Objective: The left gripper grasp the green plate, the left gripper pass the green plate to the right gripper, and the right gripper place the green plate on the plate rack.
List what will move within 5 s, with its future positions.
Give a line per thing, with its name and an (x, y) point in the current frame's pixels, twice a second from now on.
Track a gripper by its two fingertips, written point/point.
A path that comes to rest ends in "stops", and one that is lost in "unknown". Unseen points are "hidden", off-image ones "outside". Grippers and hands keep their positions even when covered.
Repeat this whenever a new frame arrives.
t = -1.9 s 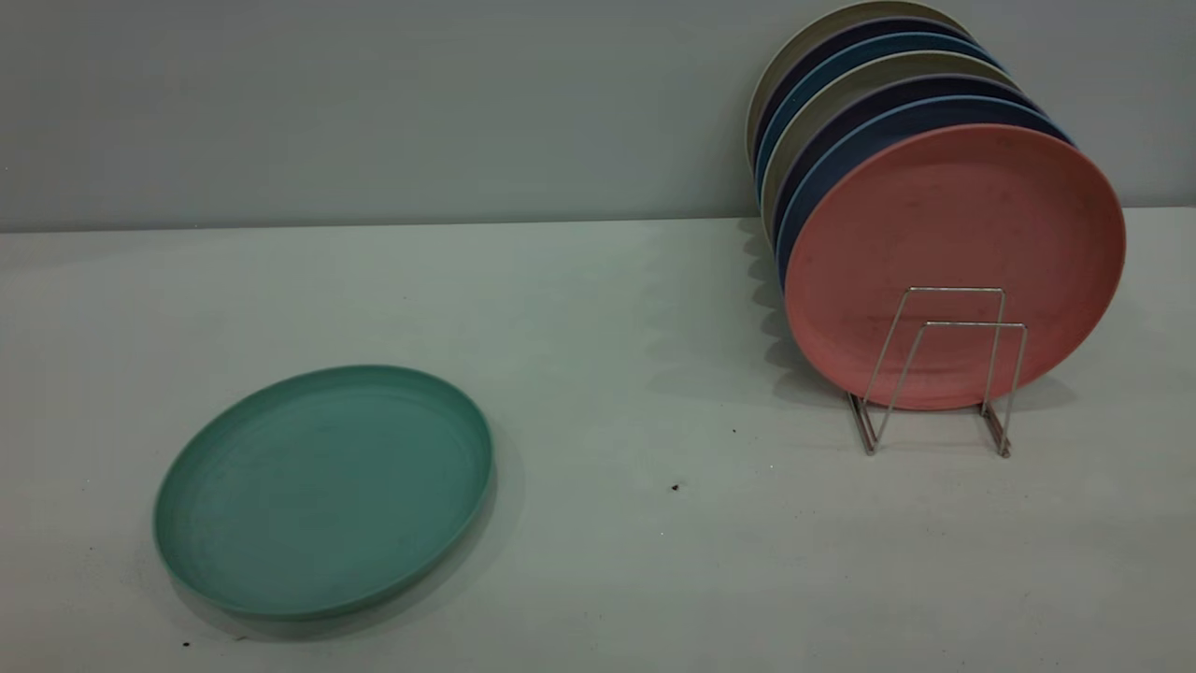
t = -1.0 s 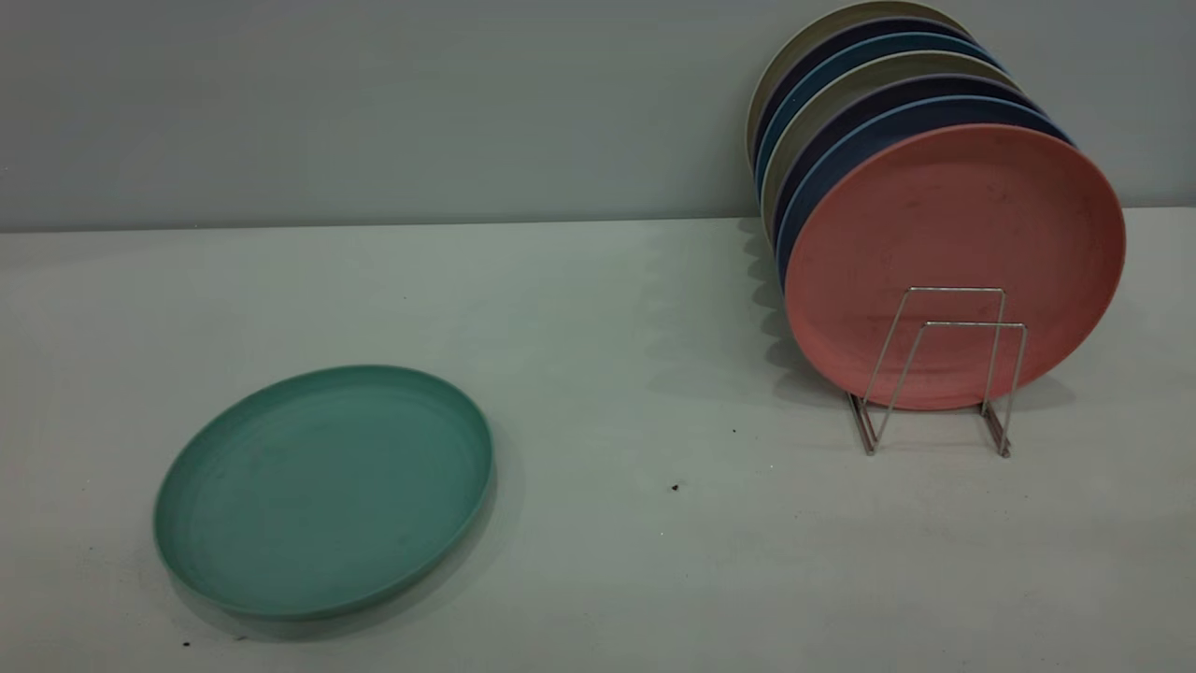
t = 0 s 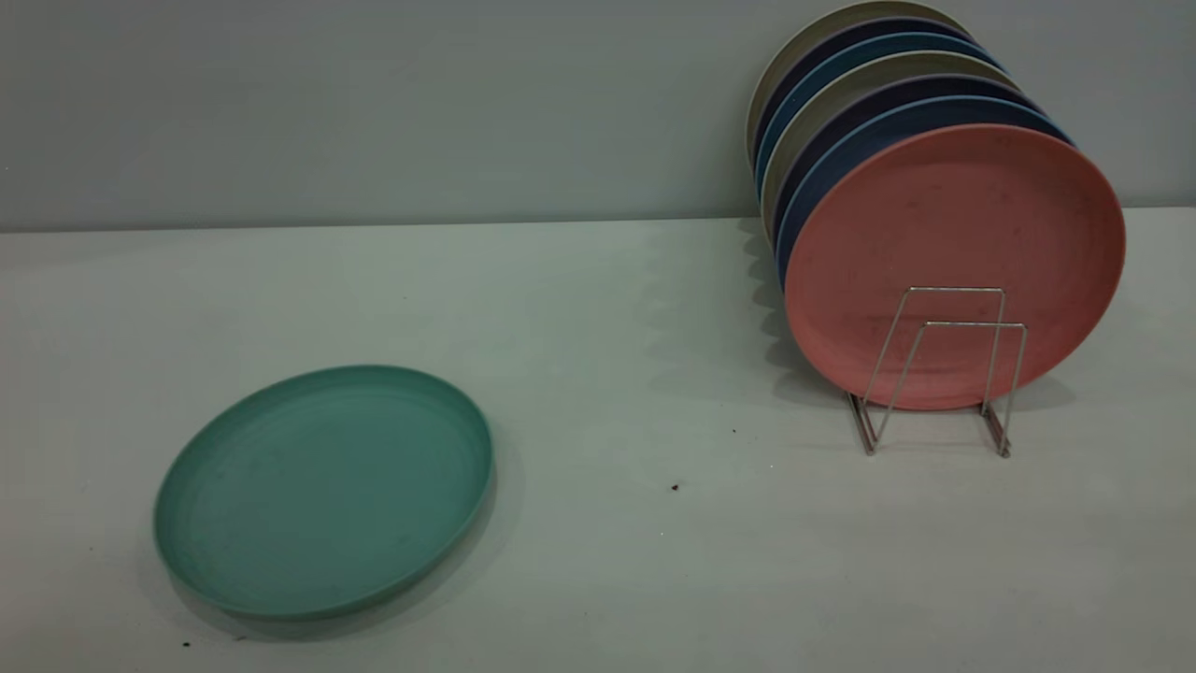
green plate: (323, 492) (323, 492) (323, 492) (323, 492) (323, 492) (323, 492) (335, 493) (363, 474) (435, 403) (466, 398) (497, 380)
robot's left gripper: outside outside outside (33, 364)/(124, 345) (134, 446)/(209, 436) (167, 492)/(240, 480) (198, 506)/(228, 501) (229, 455)/(233, 454) (315, 370)/(317, 369) (347, 372)/(349, 372) (386, 357)/(387, 357)
robot's right gripper: outside outside (1058, 60)/(1121, 59) (667, 344)/(731, 328) (620, 378)/(683, 366) (616, 374)/(679, 364) (616, 371)/(679, 360) (621, 386)/(682, 389) (620, 313)/(668, 341) (598, 347)/(643, 381) (592, 371)/(614, 387)

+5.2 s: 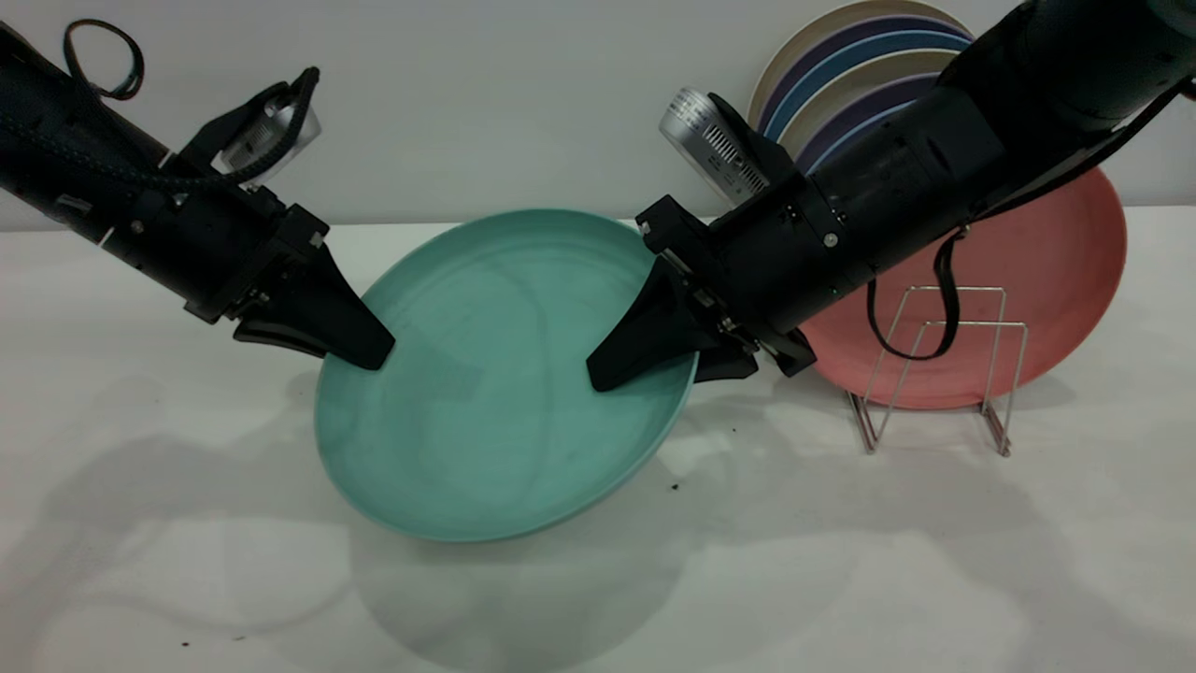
green plate: (506, 374) (505, 370) (622, 325) (690, 213) (768, 123) (879, 105) (916, 154) (925, 149) (928, 121) (929, 140) (929, 189)
robot's left gripper: (384, 357)/(388, 356) (371, 368)/(416, 344) (321, 236)/(354, 215) (313, 204)/(345, 184) (313, 204)/(345, 185) (313, 204)/(345, 185) (313, 205)/(345, 185) (311, 205)/(344, 186) (311, 204)/(344, 186) (311, 204)/(344, 186) (317, 230)/(349, 212)
robot's right gripper: (596, 376)/(608, 384) (595, 372)/(606, 380) (705, 331)/(714, 337) (743, 227)/(749, 229) (871, 19)/(875, 8) (959, 40)/(960, 23) (969, 100)/(971, 84) (980, 86)/(982, 71) (985, 63)/(987, 48) (1003, 57)/(1007, 41) (1019, 104)/(1024, 90)

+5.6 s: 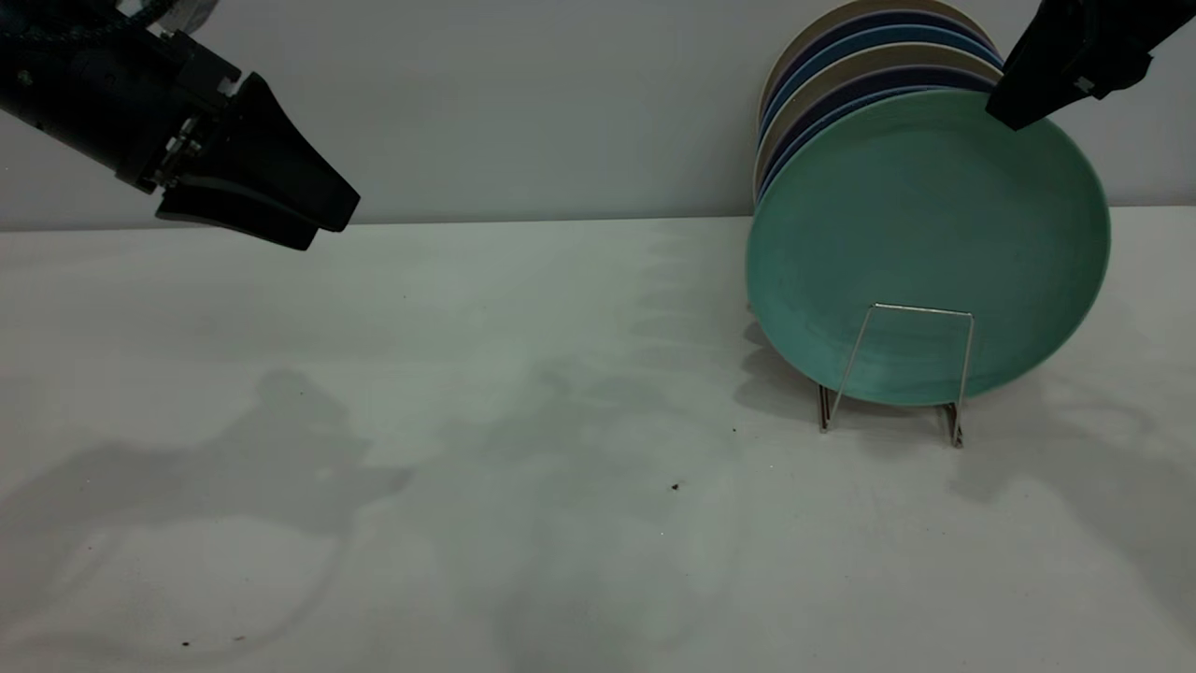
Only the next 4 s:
green plate: (929, 249) (927, 284) stops
robot's left gripper: (317, 232)/(350, 213) (304, 178)/(337, 157) outside outside outside outside outside outside outside
robot's right gripper: (1001, 112)/(1016, 79) (1034, 42)/(1050, 4) outside outside outside outside outside outside outside

